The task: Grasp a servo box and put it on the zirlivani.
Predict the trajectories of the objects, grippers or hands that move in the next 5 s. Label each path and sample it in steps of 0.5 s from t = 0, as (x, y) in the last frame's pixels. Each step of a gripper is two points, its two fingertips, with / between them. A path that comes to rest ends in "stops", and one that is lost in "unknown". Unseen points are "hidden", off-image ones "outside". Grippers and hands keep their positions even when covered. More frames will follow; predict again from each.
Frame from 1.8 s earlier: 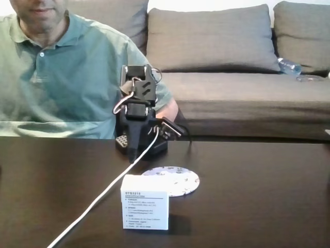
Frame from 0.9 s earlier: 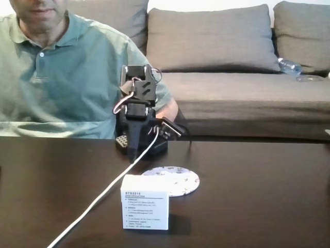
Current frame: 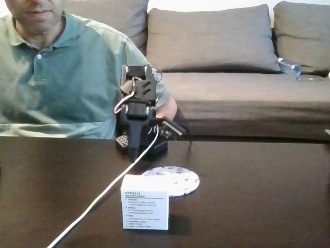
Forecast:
white servo box: (145, 202) (145, 202) (145, 202) (145, 202) (145, 202) (146, 201) (153, 182) (167, 136) (171, 109) (163, 122) (162, 144)
gripper: (133, 163)/(133, 163) (134, 89)/(137, 72) (139, 111)/(143, 106) (154, 157)/(158, 175) (154, 178)/(158, 198) (151, 189)/(153, 212) (150, 200)/(151, 214) (160, 169)/(163, 177) (170, 113)/(175, 114) (161, 129)/(167, 130) (161, 151)/(168, 155)

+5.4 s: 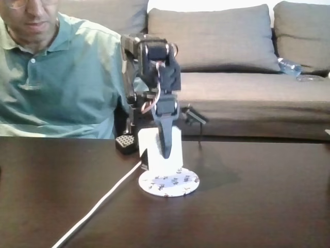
white servo box: (161, 150) (160, 157) (161, 159) (161, 161) (162, 163) (164, 164) stops
gripper: (159, 154)/(166, 159) (158, 161)/(165, 167) (158, 165)/(166, 171) (159, 164)/(170, 173) (159, 158)/(172, 169) (169, 124)/(186, 130) (137, 66)/(137, 66) (128, 145)/(128, 145) (130, 163)/(130, 163) stops

